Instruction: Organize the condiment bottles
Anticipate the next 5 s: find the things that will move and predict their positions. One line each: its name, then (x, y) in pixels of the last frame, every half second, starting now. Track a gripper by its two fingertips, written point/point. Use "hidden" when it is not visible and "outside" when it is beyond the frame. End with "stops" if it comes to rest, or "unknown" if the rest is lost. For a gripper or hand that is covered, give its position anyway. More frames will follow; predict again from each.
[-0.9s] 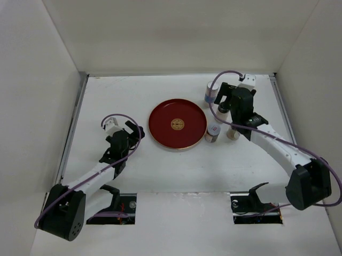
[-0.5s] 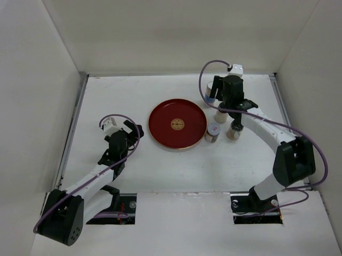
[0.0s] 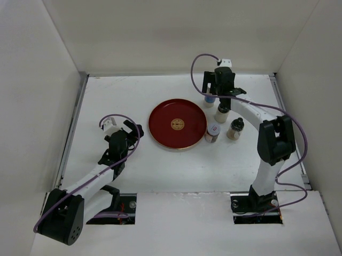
tall blue-label shaker: (211, 93) (211, 93) (186, 90) (171, 101) (169, 105) stops
short white-lidded jar: (213, 133) (213, 133) (213, 133) (213, 133) (213, 133) (213, 133) hidden hidden (187, 111) stops
robot's right gripper: (206, 86)/(223, 87) (206, 87)/(217, 87) (187, 81)/(199, 79) (162, 100)/(175, 97) (176, 99)/(194, 96) (204, 128)/(222, 129) (207, 130)/(220, 130) (194, 110)/(207, 110) (180, 108)/(195, 106) (217, 87)/(235, 91) (217, 104)/(232, 106)

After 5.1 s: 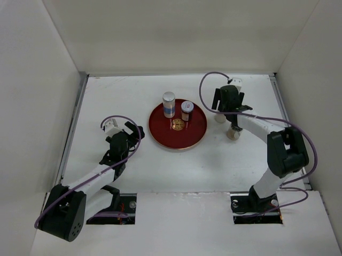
black-capped white spice bottle: (222, 112) (221, 111) (215, 110) (176, 124) (164, 127) stops
black-capped tan spice bottle: (235, 129) (235, 129) (235, 129) (235, 129) (235, 129) (235, 129) (233, 128) hidden (182, 129) stops
robot's right gripper: (217, 103)/(232, 106) (218, 104)/(229, 105) (215, 95)/(228, 97) (164, 122)/(175, 118) (160, 119)/(176, 113) (232, 114)/(249, 121) (230, 123)/(242, 128) (199, 112)/(212, 114) (176, 126)/(190, 124) (187, 112)/(205, 112) (229, 112)/(246, 120)

